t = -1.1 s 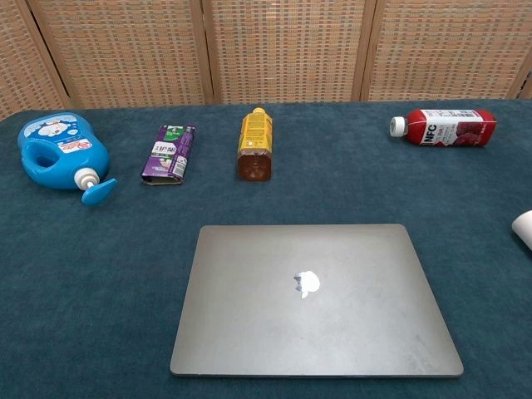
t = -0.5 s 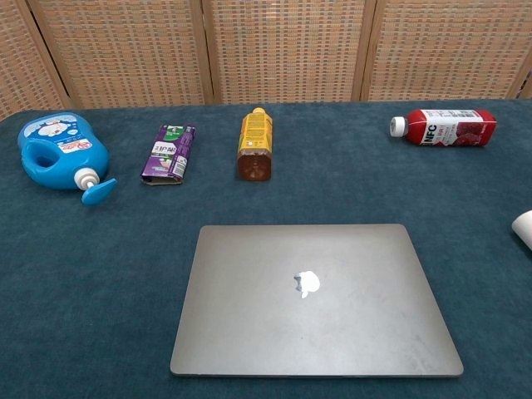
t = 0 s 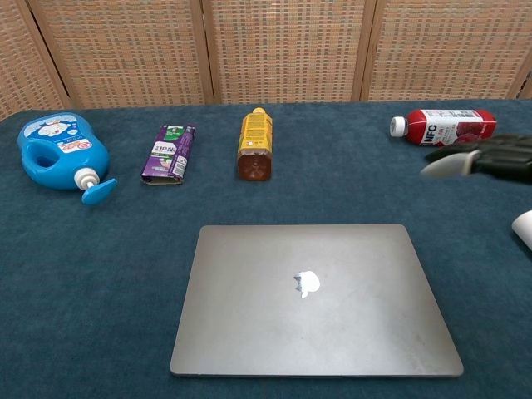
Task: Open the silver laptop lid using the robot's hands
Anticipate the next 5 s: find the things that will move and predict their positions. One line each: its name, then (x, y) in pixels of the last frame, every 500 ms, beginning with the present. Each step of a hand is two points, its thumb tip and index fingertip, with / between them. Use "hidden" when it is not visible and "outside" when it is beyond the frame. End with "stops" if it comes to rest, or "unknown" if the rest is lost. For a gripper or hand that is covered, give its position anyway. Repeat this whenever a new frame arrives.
silver laptop: (311, 299) (311, 299) (311, 299) (311, 299) (309, 297) (302, 281) (300, 246) (306, 230) (308, 225) stops
left hand: outside outside outside outside outside outside outside (0, 166)/(5, 131) (48, 188)/(108, 199) (118, 204)/(173, 224) (170, 225)/(209, 252)
right hand: (530, 270)/(422, 172) (395, 374)/(266, 282) (331, 382)/(221, 312) (323, 386)/(227, 316) (317, 382)/(221, 318) (299, 338)/(220, 293) (301, 248)/(226, 205) (308, 194)/(245, 148) (311, 180)/(258, 129) (307, 179)/(254, 127) (301, 177)/(249, 126)

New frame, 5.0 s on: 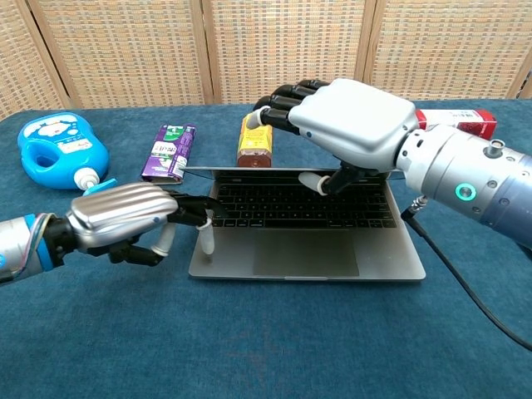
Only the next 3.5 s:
silver laptop: (305, 224) (304, 214) (305, 193) (306, 172) stops
left hand: (170, 225)/(209, 252) (191, 241)/(224, 267) (195, 246)/(226, 270) (197, 245)/(227, 271) (195, 246)/(226, 271) (184, 240)/(222, 256) (163, 207)/(219, 188) outside
right hand: (301, 177)/(249, 126) (303, 159)/(252, 108) (320, 119)/(276, 69) (352, 79)/(319, 34) (375, 68)/(344, 24) (379, 62)/(351, 11) (409, 59)/(399, 0) outside

